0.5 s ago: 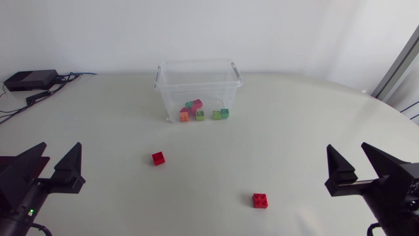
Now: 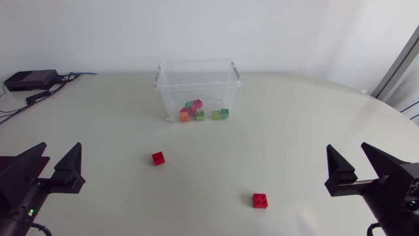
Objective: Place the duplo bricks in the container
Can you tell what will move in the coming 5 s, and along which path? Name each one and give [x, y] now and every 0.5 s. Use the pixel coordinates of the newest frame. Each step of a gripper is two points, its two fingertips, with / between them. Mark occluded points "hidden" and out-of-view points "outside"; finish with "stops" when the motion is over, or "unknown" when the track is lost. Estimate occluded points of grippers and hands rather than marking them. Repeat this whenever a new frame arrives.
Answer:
red duplo brick: [158, 158] [158, 158] [158, 158] [159, 158] [159, 157] [160, 149] [162, 109] [164, 69] [168, 64] [181, 100] [181, 100]
red duplo brick: [260, 201] [260, 201] [260, 201] [260, 201] [260, 201] [260, 200] [261, 200] [262, 199] [252, 146] [240, 86] [229, 60]
robot's left gripper: [49, 145]/[86, 147] [50, 123]/[86, 124] [99, 126]/[127, 132] [131, 140]/[150, 155] [150, 152]/[159, 170] [157, 153]/[162, 164] [160, 147]/[162, 154] [164, 75]/[169, 81] [163, 64]/[173, 68] [153, 56]/[175, 63] [114, 67]/[143, 78]
robot's right gripper: [323, 148]/[359, 147] [323, 128]/[358, 126] [293, 130]/[325, 131] [266, 165]/[297, 165] [252, 185]/[282, 186] [251, 196]/[280, 196] [253, 203]/[273, 203] [257, 204]/[268, 203] [246, 152]/[257, 151] [234, 92]/[245, 92] [220, 62]/[230, 61]

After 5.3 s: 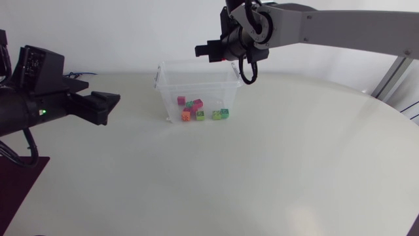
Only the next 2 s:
red duplo brick: [224, 56] [209, 109] [200, 108] stops
robot's left gripper: [91, 88]/[123, 102] [65, 104]/[101, 120] [45, 124]/[85, 138] [37, 130]/[79, 141] [37, 137]/[79, 143]
robot's right gripper: [214, 59]/[223, 58] [205, 68]/[226, 64] [243, 43]/[278, 36] [307, 67]/[350, 59] [334, 107]/[380, 102]

